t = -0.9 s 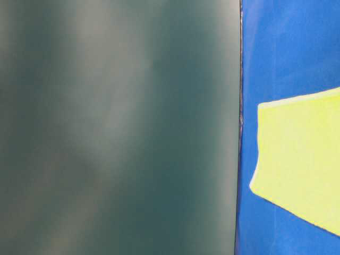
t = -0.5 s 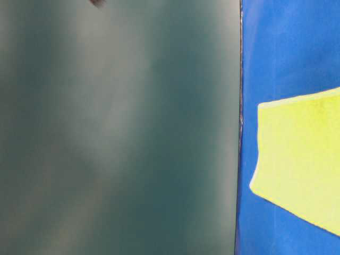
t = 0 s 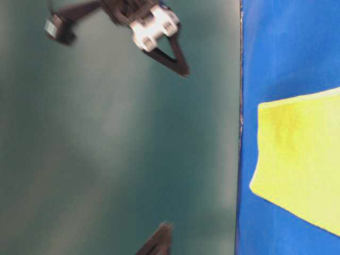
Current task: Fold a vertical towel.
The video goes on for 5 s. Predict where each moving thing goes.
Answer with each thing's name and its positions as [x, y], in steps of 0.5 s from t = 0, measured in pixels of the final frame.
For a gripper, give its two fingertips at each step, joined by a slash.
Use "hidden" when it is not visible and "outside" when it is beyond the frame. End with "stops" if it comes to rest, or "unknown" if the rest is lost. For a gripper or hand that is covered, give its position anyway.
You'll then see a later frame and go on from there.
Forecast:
yellow towel: [304, 155] [304, 155] [304, 155] [304, 154] [303, 154] [297, 153] [289, 151] [290, 151] [309, 153] [315, 154] [316, 155]
left gripper: [165, 223]/[171, 225] [227, 196]/[231, 198] [257, 179]/[261, 182] [260, 180]/[263, 182] [259, 180]/[262, 182] [242, 179]/[246, 181] [222, 177]/[226, 180] [234, 187]/[239, 190] [289, 202]/[296, 206] [312, 209]/[321, 215] [311, 209]/[329, 218]
right gripper: [185, 75]/[188, 73] [228, 97]/[231, 95] [256, 109]/[259, 107] [261, 112]/[264, 110] [261, 112]/[265, 110] [247, 107]/[250, 104] [228, 101]/[232, 98] [234, 90]/[238, 87] [270, 84]/[275, 80] [296, 90]/[302, 85] [300, 90]/[317, 84]

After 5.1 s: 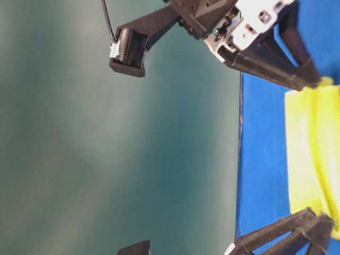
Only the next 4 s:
left gripper: [310, 209]/[330, 218] [241, 235]/[251, 240] outside outside outside outside outside outside outside
right gripper: [300, 89]/[319, 83] [237, 77]/[255, 66] outside outside outside outside outside outside outside

